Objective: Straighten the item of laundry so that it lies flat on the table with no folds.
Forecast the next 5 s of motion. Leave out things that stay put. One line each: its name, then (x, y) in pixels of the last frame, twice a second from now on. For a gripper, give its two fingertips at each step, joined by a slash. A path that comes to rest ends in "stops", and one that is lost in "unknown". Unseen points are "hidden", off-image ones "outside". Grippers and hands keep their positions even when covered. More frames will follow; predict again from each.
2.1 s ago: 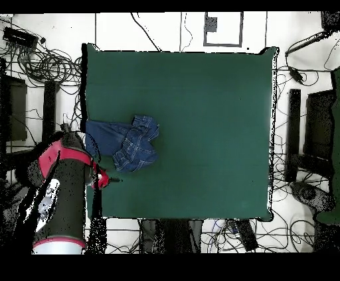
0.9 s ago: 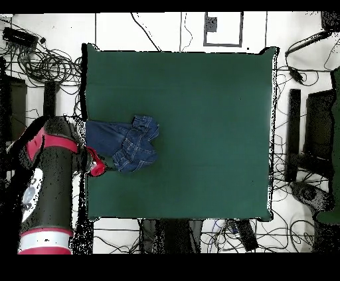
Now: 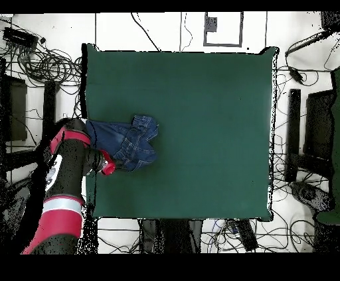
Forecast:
gripper: (123, 162)/(127, 168) (121, 160)/(125, 166) (118, 153)/(122, 159) (115, 142)/(119, 148) (115, 136)/(119, 143) (117, 136)/(121, 143) (120, 138)/(124, 144) (126, 144)/(130, 150) (128, 145)/(131, 151) (128, 145)/(130, 149) (131, 149)/(131, 149)

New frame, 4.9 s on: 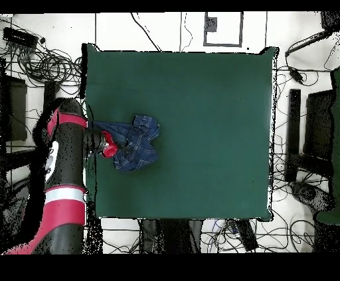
blue jeans: (126, 142) (127, 142) (127, 141) (127, 139) (130, 140) (133, 143) (135, 144) (136, 145) (139, 149) (144, 151) (144, 151)
gripper: (129, 148)/(129, 148) (132, 150)/(132, 150) (135, 146)/(135, 146) (135, 142)/(135, 142) (148, 144)/(148, 144) (174, 148)/(174, 148) (179, 151)/(179, 151) (176, 154)/(176, 154) (194, 162)/(194, 162) (207, 171)/(207, 171) (204, 168)/(204, 168)

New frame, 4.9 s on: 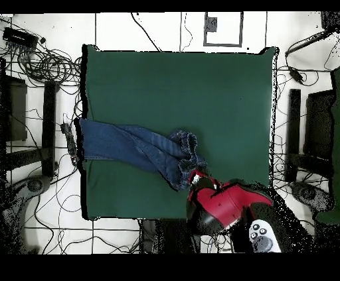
blue jeans: (144, 152) (146, 151) (143, 152) (138, 150) (138, 150) (140, 151) (142, 152) (142, 152) (144, 153) (147, 154) (152, 156)
gripper: (205, 169)/(205, 169) (205, 164)/(205, 164) (192, 168)/(192, 168) (167, 167)/(167, 167) (168, 167)/(168, 167) (179, 169)/(179, 169) (200, 171)/(200, 171) (193, 169)/(193, 169) (196, 173)/(196, 173) (206, 175)/(206, 175) (213, 175)/(213, 175)

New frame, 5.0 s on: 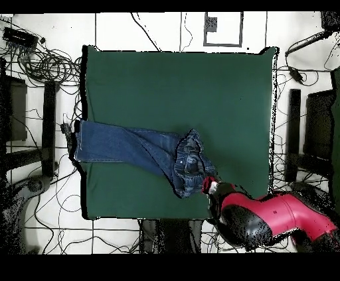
blue jeans: (151, 155) (157, 158) (164, 159) (175, 163) (181, 164) (181, 164) (179, 163) stops
gripper: (212, 175)/(212, 175) (220, 180)/(220, 180) (229, 181)/(229, 181) (245, 186)/(245, 186) (246, 187)/(246, 187) (246, 187)/(246, 187) (247, 187)/(247, 187) (243, 186)/(253, 188) (239, 184)/(250, 186) (213, 176)/(225, 176) (186, 179)/(196, 178)

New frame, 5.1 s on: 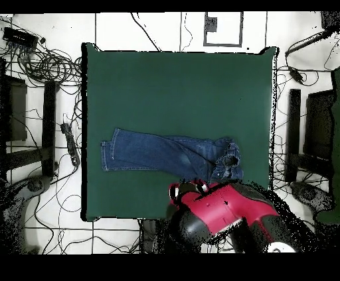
gripper: (185, 179)/(194, 178) (182, 181)/(182, 181) (168, 181)/(168, 181) (163, 180)/(163, 180) (165, 178)/(165, 178) (164, 172)/(164, 172) (167, 159)/(167, 159) (165, 147)/(165, 147) (155, 153)/(155, 153) (155, 156)/(155, 156) (155, 158)/(155, 158)

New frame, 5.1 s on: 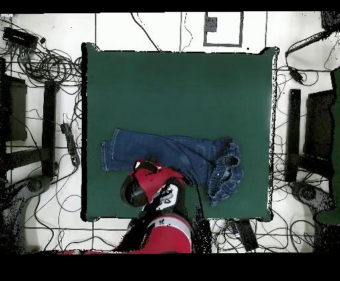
blue jeans: (177, 162) (176, 162) (175, 162) (172, 163) (166, 163) stops
gripper: (153, 159)/(153, 159) (146, 162)/(146, 162) (143, 163)/(143, 163) (139, 164)/(139, 164) (128, 165)/(128, 165) (105, 168)/(105, 168) (119, 167)/(119, 167) (145, 162)/(145, 162) (158, 167)/(158, 167) (165, 175)/(165, 175) (174, 179)/(174, 179)

